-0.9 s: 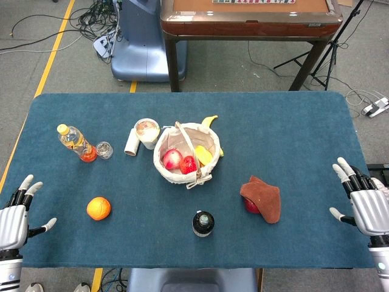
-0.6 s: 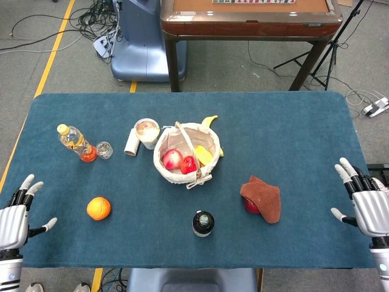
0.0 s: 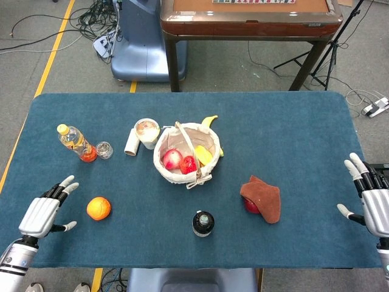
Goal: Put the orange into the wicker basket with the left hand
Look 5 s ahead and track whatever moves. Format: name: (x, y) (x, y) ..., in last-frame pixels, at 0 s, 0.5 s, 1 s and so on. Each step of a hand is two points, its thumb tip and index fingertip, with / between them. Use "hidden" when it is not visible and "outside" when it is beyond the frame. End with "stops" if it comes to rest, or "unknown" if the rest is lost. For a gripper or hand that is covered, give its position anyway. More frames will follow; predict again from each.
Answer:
orange: (98, 209) (98, 209) (99, 204) (99, 203) (110, 194) (131, 182) (148, 170) (162, 165) (177, 158) (174, 165) (174, 165)
left robot hand: (76, 223)/(78, 184) (90, 218)/(99, 182) (97, 216)/(108, 185) (100, 214)/(107, 189) (111, 207)/(117, 182) (133, 196)/(140, 170) (151, 184)/(156, 158) (161, 178)/(168, 146) (162, 176)/(168, 134) (126, 190)/(127, 150) (77, 204)/(68, 164)
right robot hand: (339, 205)/(345, 161) (339, 206)/(347, 161) (342, 207)/(350, 162) (341, 207)/(350, 162) (337, 206)/(343, 161) (334, 206)/(340, 162) (334, 207)/(339, 162) (335, 207)/(340, 162) (336, 207)/(341, 162) (336, 206)/(341, 161) (332, 208)/(335, 164)

